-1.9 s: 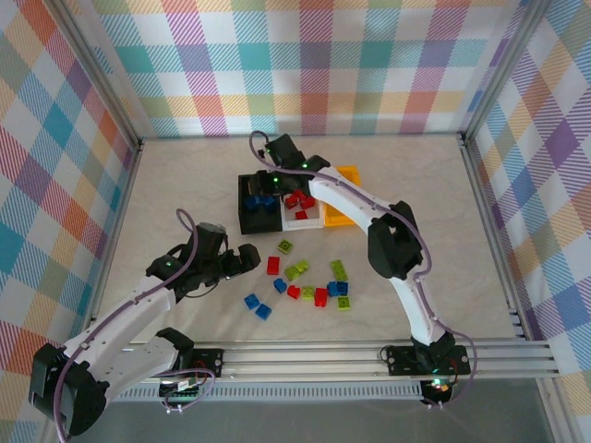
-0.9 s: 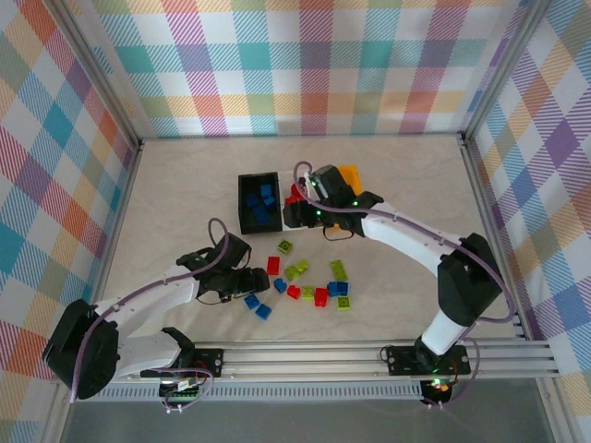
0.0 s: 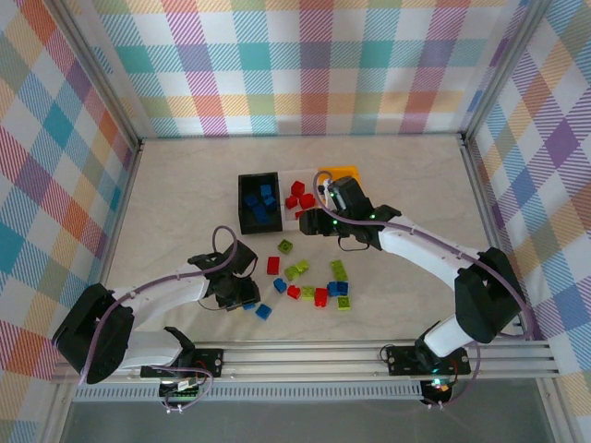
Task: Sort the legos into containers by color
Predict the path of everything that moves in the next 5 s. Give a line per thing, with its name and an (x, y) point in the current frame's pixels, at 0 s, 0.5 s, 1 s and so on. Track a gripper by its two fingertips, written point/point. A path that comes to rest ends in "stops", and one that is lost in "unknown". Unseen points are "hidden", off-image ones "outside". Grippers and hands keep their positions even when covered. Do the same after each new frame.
blue lego brick: (249, 303) (251, 259) hidden hidden hidden (250, 203) (250, 203) hidden hidden (250, 203) (251, 203)
blue lego brick: (263, 312) (263, 312) (263, 312) (263, 312) hidden hidden hidden hidden hidden (263, 204) (263, 204)
robot's left gripper: (244, 303)/(255, 300) (247, 259)/(255, 256) (252, 195)/(260, 192) (246, 205)/(270, 197) (243, 294)/(269, 293) (252, 308)/(274, 311) (252, 310)/(265, 312) (251, 285)/(261, 285) (252, 200)/(261, 198) (248, 194)/(270, 191) (241, 187)/(271, 177)
robot's right gripper: (302, 223)/(319, 222) (306, 225)/(324, 224) (313, 229)/(332, 229) (318, 226)/(339, 227) (321, 231)/(343, 233) (322, 231)/(343, 233) (322, 232)/(343, 234) (323, 232)/(344, 235) (324, 232)/(345, 234) (324, 230)/(345, 232) (326, 237)/(347, 239)

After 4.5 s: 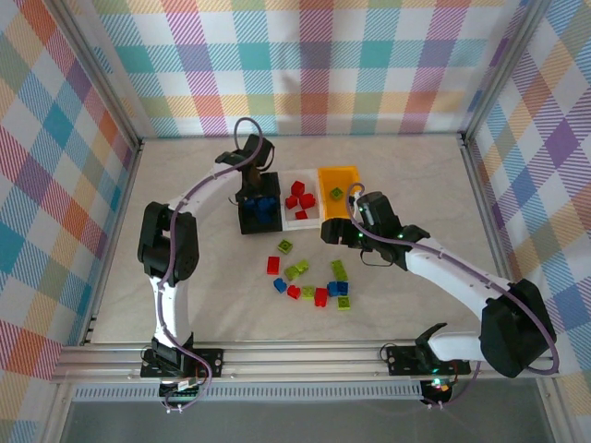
long green lego brick: (339, 270) (339, 270) (339, 270) (339, 270) hidden hidden (351, 207) (351, 207) (351, 207) (351, 207) hidden
robot's left gripper: (247, 194)/(270, 190) (241, 188)/(271, 177) (236, 246)/(262, 233) (231, 254)/(256, 240) (233, 255)/(258, 242) (240, 260)/(263, 248) (240, 263)/(265, 250) (238, 266)/(262, 252) (236, 269)/(260, 255) stops
robot's right gripper: (324, 230)/(345, 232) (326, 237)/(347, 239) (327, 267)/(349, 267) (334, 270)/(346, 268) (333, 235)/(342, 234) (333, 187)/(343, 187) (331, 194)/(352, 195) (302, 257)/(324, 252) (293, 266)/(312, 260) (296, 265)/(306, 261) (326, 210)/(335, 209)

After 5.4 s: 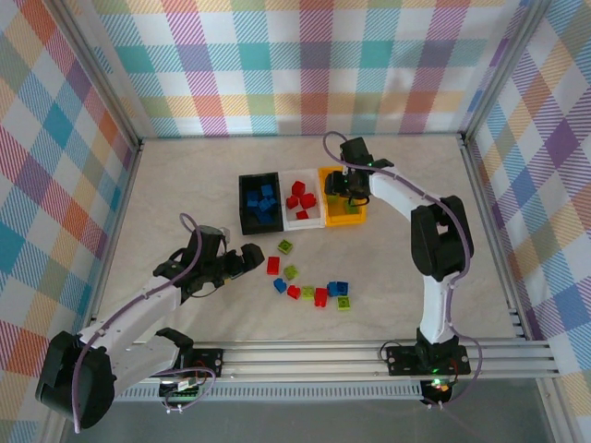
green lego brick: (344, 303) hidden hidden (344, 303) hidden hidden hidden hidden (348, 190) stops
robot's left gripper: (235, 270)/(260, 257) (236, 270)/(260, 256) (236, 272)/(261, 258) (236, 273)/(260, 259) (237, 273)/(261, 259) (238, 272)/(262, 258) (238, 271)/(262, 258) (253, 264)/(276, 258) (263, 262)/(280, 263) (265, 262)/(275, 263) (294, 191)/(303, 190)
robot's right gripper: (330, 189)/(346, 191) (335, 243)/(358, 244) (337, 307)/(360, 303) (339, 306)/(352, 304) (335, 275)/(346, 274) (335, 197)/(345, 198) (332, 195)/(352, 197) (332, 243)/(353, 242) (339, 246)/(360, 246) stops

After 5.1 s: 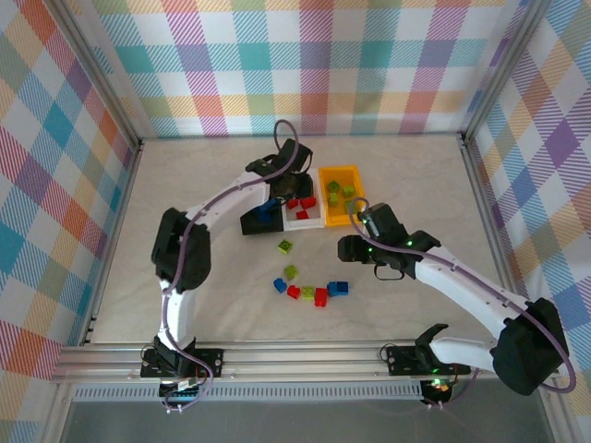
long red lego brick: (320, 297) (320, 297) hidden hidden hidden hidden hidden (300, 207) stops
robot's left gripper: (296, 189)/(305, 189) (292, 192)/(315, 191) (267, 226)/(297, 221) (247, 247)/(277, 240) (243, 245)/(273, 237) (238, 254)/(268, 246) (238, 261)/(267, 253) (248, 269)/(271, 263) (266, 286)/(287, 285) (272, 284)/(284, 284) (265, 278)/(275, 278)
robot's right gripper: (342, 249)/(363, 249) (339, 253)/(362, 253) (318, 305)/(338, 299) (312, 309)/(334, 302) (318, 299)/(329, 295) (318, 279)/(328, 276) (300, 200)/(309, 199) (295, 199)/(312, 198) (309, 216)/(327, 215) (313, 220)/(331, 219) (313, 220)/(331, 219)

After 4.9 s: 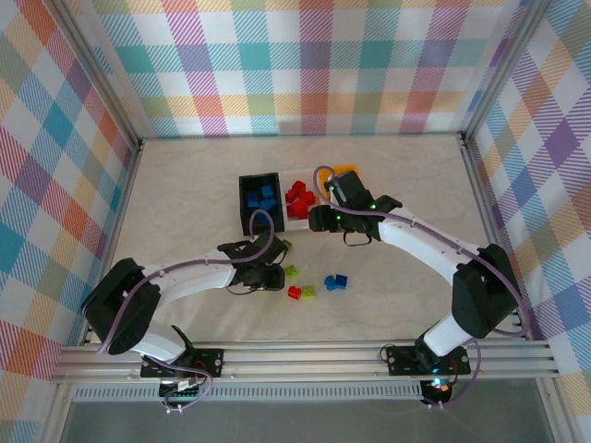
small red lego brick: (295, 293) (295, 293) hidden hidden hidden hidden hidden hidden hidden (308, 197) (310, 195)
robot's left gripper: (268, 281)/(278, 282) (250, 223)/(259, 220) (253, 195)/(263, 193) (247, 191)/(276, 181) (232, 248)/(258, 235) (224, 260)/(249, 245) (223, 260)/(248, 246) (224, 259)/(249, 244) (226, 259)/(251, 243) (229, 261)/(254, 245) (234, 264)/(258, 248)
robot's right gripper: (313, 220)/(331, 219) (318, 224)/(335, 224) (321, 227)/(341, 226) (314, 244)/(335, 242) (290, 294)/(306, 283) (288, 295)/(300, 285) (290, 295)/(296, 289) (292, 272)/(298, 268) (302, 190)/(309, 189) (300, 197)/(321, 195) (323, 275)/(340, 269)

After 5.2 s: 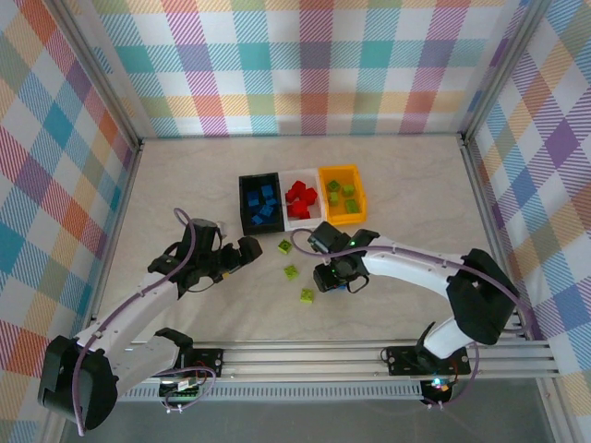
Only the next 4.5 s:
blue lego brick: (341, 281) hidden hidden hidden hidden (369, 266) stops
robot's left gripper: (235, 265)/(258, 250) (235, 265)/(258, 250) (235, 264)/(259, 249) (235, 264)/(258, 249) (235, 269)/(258, 254) (260, 275)/(284, 268) (281, 273)/(301, 272) (281, 273)/(294, 273) (288, 260)/(298, 260) (333, 187)/(342, 187)
robot's right gripper: (323, 282)/(336, 277) (321, 286)/(332, 281) (323, 284)/(331, 280) (279, 220)/(286, 217) (258, 197)/(272, 193) (275, 200)/(295, 196) (322, 242)/(344, 238) (330, 241)/(352, 238) (337, 246)/(359, 243) (345, 254)/(368, 253)

